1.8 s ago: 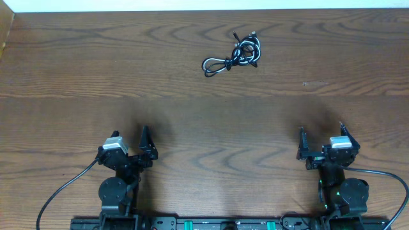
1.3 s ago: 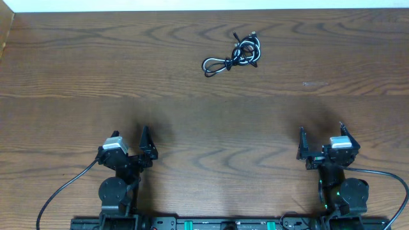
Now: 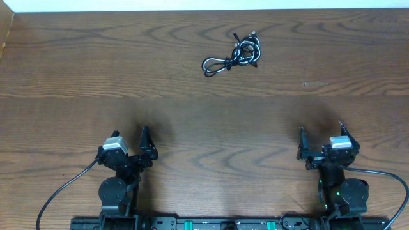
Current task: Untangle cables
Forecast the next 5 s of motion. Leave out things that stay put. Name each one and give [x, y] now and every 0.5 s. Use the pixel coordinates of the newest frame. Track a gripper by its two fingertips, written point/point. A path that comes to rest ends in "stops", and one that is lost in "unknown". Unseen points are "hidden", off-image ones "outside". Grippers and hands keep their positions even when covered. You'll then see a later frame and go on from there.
left gripper: [116, 131]/[146, 126] [116, 131]/[146, 126] [117, 132]/[146, 126] [119, 133]/[148, 127] [121, 130]/[150, 125] [123, 128]/[151, 122] [126, 125]/[154, 121] [127, 124]/[155, 120] [128, 123]/[156, 119] [129, 122]/[157, 119] [131, 115]/[159, 113]

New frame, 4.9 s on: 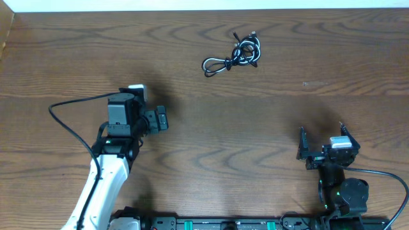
left gripper: [130, 116]/[158, 113] [133, 112]/[161, 111] [136, 107]/[164, 106] [137, 107]/[166, 105] [137, 107]/[166, 106] [137, 107]/[166, 107] [137, 107]/[166, 107] [137, 107]/[166, 107] [137, 107]/[166, 107] [161, 103]/[189, 107] [176, 90]/[201, 96]

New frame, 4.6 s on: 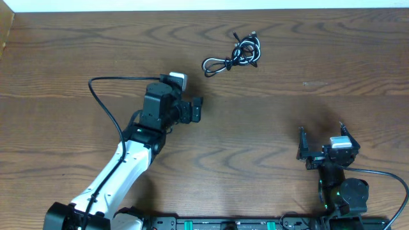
black cable: [236, 57] [236, 57] [236, 57] [236, 57] [235, 56] [215, 60] [203, 64] [211, 65] [222, 64] [234, 67] [245, 74]
white cable: [238, 56] [238, 56] [238, 56] [238, 56] [237, 55] hidden [198, 60] [206, 61] [220, 63] [234, 67] [246, 75]
left gripper: [167, 102]/[194, 107] [179, 87]/[203, 94] [190, 72]/[212, 81] [198, 65]/[214, 73] [202, 69]/[210, 73] [197, 57]/[201, 60] [187, 43]/[191, 45] [191, 36]/[195, 39] [203, 31]/[207, 35] [218, 31]/[221, 35] [231, 37]/[233, 42]
right gripper: [302, 127]/[341, 123] [302, 127]/[341, 123] [302, 127]/[341, 123] [302, 127]/[341, 123] [302, 127]/[341, 123] [302, 127]/[341, 123] [302, 127]/[341, 123] [301, 126]/[338, 122] [300, 124]/[333, 120] [299, 123]/[326, 117] [291, 111]/[311, 104]

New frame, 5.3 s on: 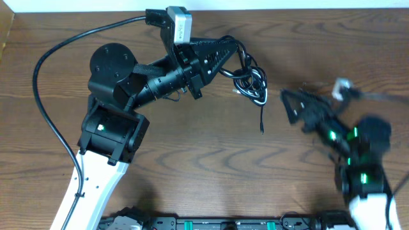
black cable: [248, 77] [245, 76] [243, 74] [228, 68] [181, 74] [188, 90] [216, 94] [246, 100] [276, 110] [263, 105] [218, 89]
white cable: [249, 79] [247, 78] [245, 75] [230, 64] [166, 64] [167, 89] [198, 99] [236, 110] [272, 121] [261, 111] [209, 88]
left gripper: [235, 40]/[236, 45] [235, 40]/[237, 45] [232, 36]/[234, 41] [212, 25]/[216, 29] [160, 37]/[164, 39] [161, 75]/[166, 76] [189, 99]/[191, 102] [234, 121]/[234, 125] [281, 147]/[279, 152] [279, 107]/[279, 112] [215, 54]/[218, 58]
right gripper: [282, 93]/[298, 89] [254, 92]/[255, 84] [244, 96]/[245, 90] [225, 105]/[225, 103] [226, 107]/[227, 104] [246, 94]/[247, 91] [270, 74]/[272, 71] [286, 57]/[288, 55] [287, 48]/[289, 46] [246, 80]/[248, 77] [234, 102]/[235, 99]

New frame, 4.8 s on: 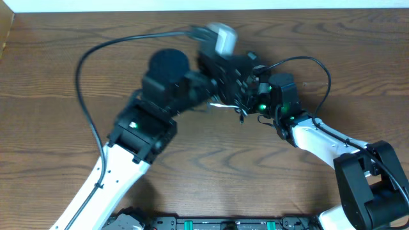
black cable: [236, 93] [190, 83] [178, 84] [83, 102] [82, 100] [128, 85] [166, 62] [174, 68] [187, 68] [199, 67] [211, 63]
white cable: [230, 94] [178, 78] [158, 84] [80, 97] [84, 97] [128, 88] [161, 66] [176, 72] [190, 70] [202, 67] [211, 62]
left gripper: [252, 61]/[254, 66] [160, 44]/[164, 47] [119, 67]/[122, 71] [91, 69]/[95, 71] [103, 63]/[107, 65] [131, 49]/[135, 53] [145, 24]/[148, 28] [164, 26]/[166, 30] [184, 34]/[186, 39] [202, 42]/[204, 47] [210, 47]/[212, 51]
right gripper: [234, 100]/[235, 97] [234, 104]/[235, 102] [259, 91]/[261, 89] [316, 88]/[318, 85] [303, 90]/[305, 87] [254, 98]/[256, 93] [204, 113]/[209, 97] [178, 117]/[183, 97] [181, 98]/[190, 81] [187, 80]/[197, 68] [205, 66]/[208, 64]

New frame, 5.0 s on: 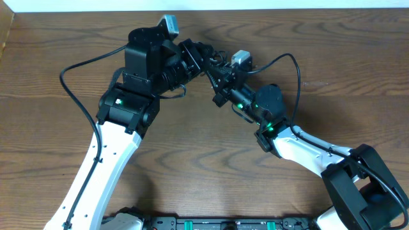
black cable: [211, 63] [199, 66] [190, 82] [136, 91] [152, 82] [174, 74] [184, 78] [193, 86] [197, 88] [208, 86] [228, 94]
white cable: [211, 62] [196, 66] [166, 73] [127, 98] [147, 95] [174, 82] [187, 83] [196, 87] [199, 89] [217, 94] [235, 102]
left gripper: [210, 47]/[212, 51] [163, 56]/[166, 60] [118, 66]/[121, 70] [127, 71]/[130, 74] [145, 58]/[148, 62] [165, 50]/[168, 54] [184, 54]/[186, 58] [203, 61]/[204, 65] [169, 78]/[172, 81] [211, 106]/[210, 110] [251, 141]/[249, 145]
right gripper: [205, 66]/[208, 64] [213, 66]/[215, 63] [235, 62]/[236, 59] [251, 59]/[253, 56] [226, 82]/[230, 76] [192, 106]/[197, 94] [189, 105]/[192, 96] [193, 98]/[194, 95] [222, 100]/[223, 98] [230, 81]/[231, 79] [233, 63]/[235, 61]

